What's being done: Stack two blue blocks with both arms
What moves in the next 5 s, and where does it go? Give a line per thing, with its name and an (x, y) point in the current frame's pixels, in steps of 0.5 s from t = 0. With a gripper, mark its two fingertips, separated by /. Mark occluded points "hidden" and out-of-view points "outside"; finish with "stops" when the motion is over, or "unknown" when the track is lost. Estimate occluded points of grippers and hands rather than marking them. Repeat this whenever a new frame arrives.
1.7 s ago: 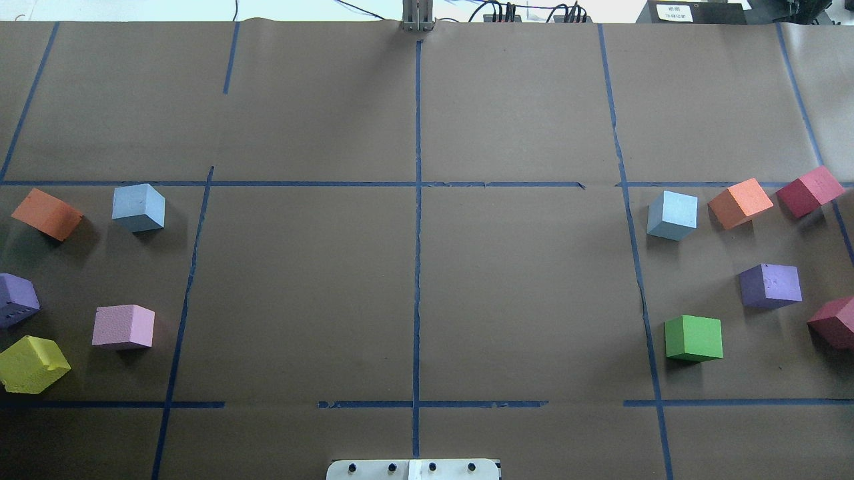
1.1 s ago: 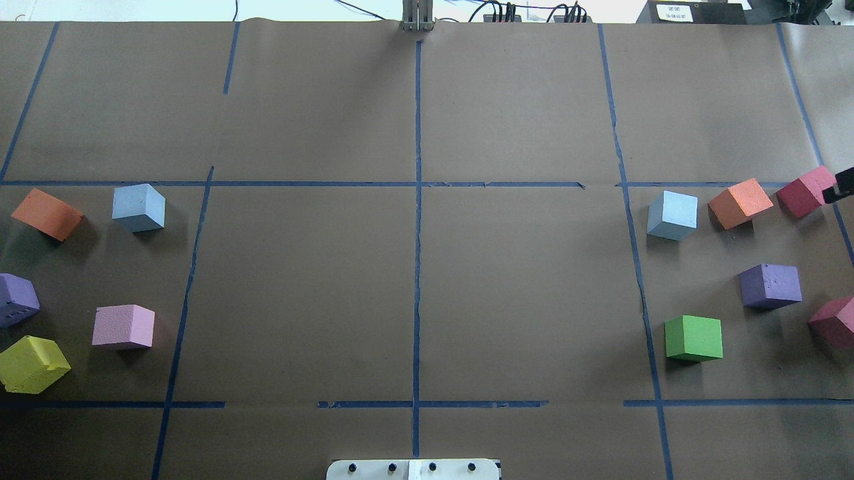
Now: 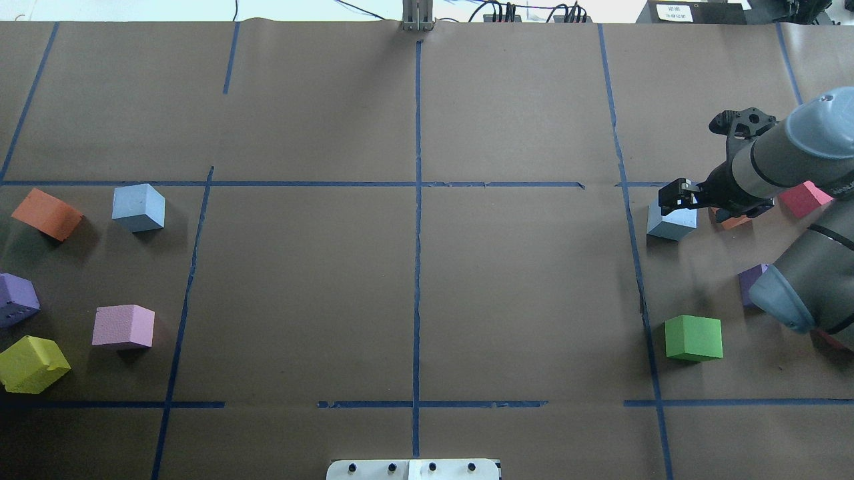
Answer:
light blue block: (673, 215) (673, 215) (673, 215) (673, 215) (643, 201) (540, 183) (454, 199) (415, 210) stops
robot's right gripper: (662, 209)/(712, 215) (656, 217)/(705, 222) (648, 216)/(696, 220) (647, 215)/(692, 218) (625, 199)/(654, 201) (523, 183)/(552, 183) (425, 200)/(454, 199) (397, 216)/(431, 215) (388, 198)/(437, 198) (491, 157)/(544, 151) (700, 150)/(748, 129)

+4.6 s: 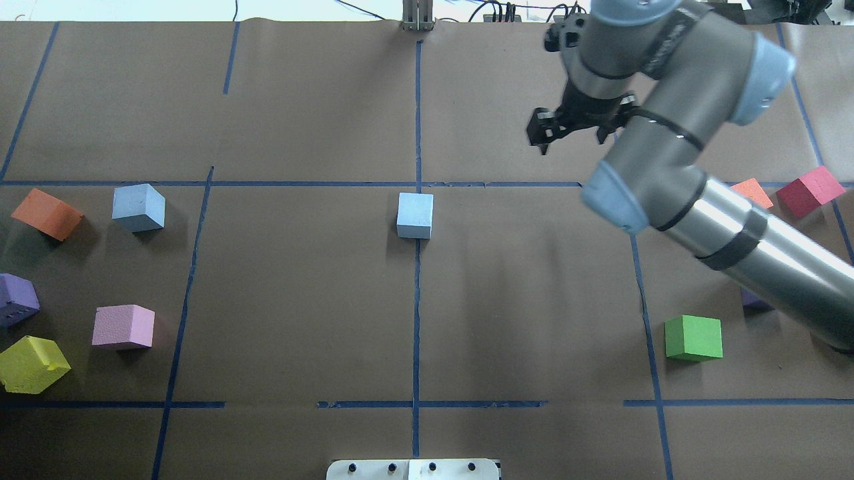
light blue block: (139, 208) (139, 208) (139, 208) (139, 208) (139, 208) (139, 208) (141, 207) (172, 196) (273, 165) (374, 175) (412, 194)
robot's left gripper: outside outside outside (18, 184)/(69, 188) (86, 205)/(137, 199) (106, 209)/(154, 203) (120, 219)/(164, 216) (149, 207)/(176, 205) (247, 169)/(276, 168) (374, 179)/(404, 179) (399, 205)/(428, 208)
robot's right gripper: (545, 150)/(596, 140) (760, 156)/(807, 132) outside outside outside outside stops

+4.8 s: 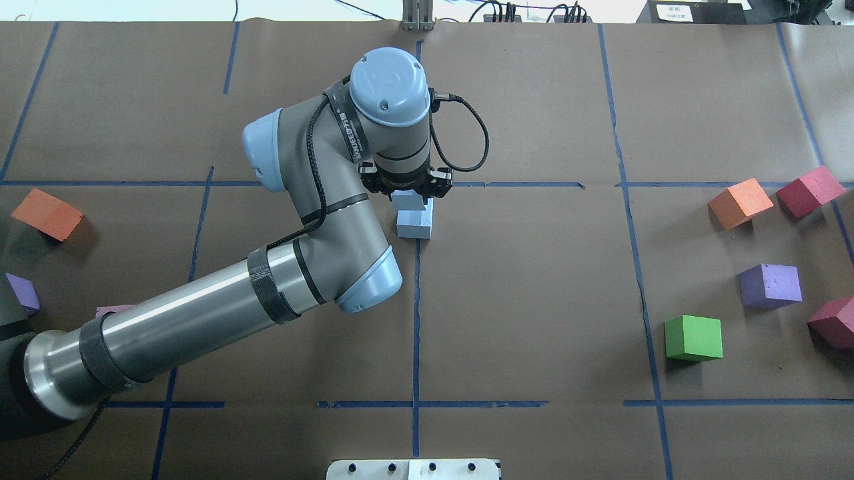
robot's left gripper: (395, 196)/(423, 199) (400, 209)/(429, 212) (397, 209)/(431, 212) (389, 200)/(440, 205) (290, 171)/(344, 182) (60, 138)/(112, 159) outside outside outside stops

